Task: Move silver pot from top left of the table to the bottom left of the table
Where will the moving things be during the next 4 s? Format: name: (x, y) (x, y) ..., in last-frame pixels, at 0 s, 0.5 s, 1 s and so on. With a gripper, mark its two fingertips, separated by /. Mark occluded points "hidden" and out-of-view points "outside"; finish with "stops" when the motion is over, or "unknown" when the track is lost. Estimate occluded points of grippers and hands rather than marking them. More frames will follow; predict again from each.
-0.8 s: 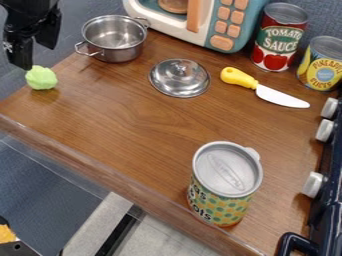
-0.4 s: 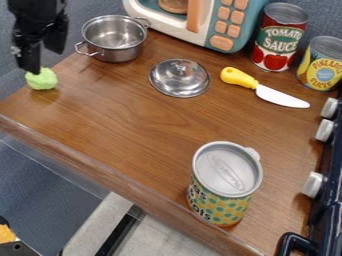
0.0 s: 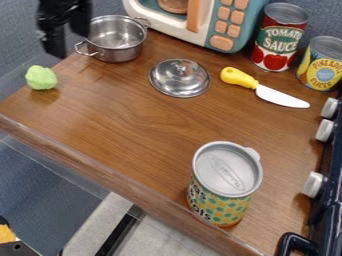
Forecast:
silver pot: (114, 38) (114, 38) (114, 38) (122, 39) (109, 28) (96, 59) (82, 89) (87, 97) (83, 98)
black robot gripper: (60, 57)/(83, 36) (99, 61)/(117, 40) (111, 71)/(127, 47) (113, 64)/(120, 54) (98, 47)/(103, 41) (79, 82)/(84, 74) (59, 118)/(66, 107) (63, 124)/(70, 114) (56, 130)/(74, 108)

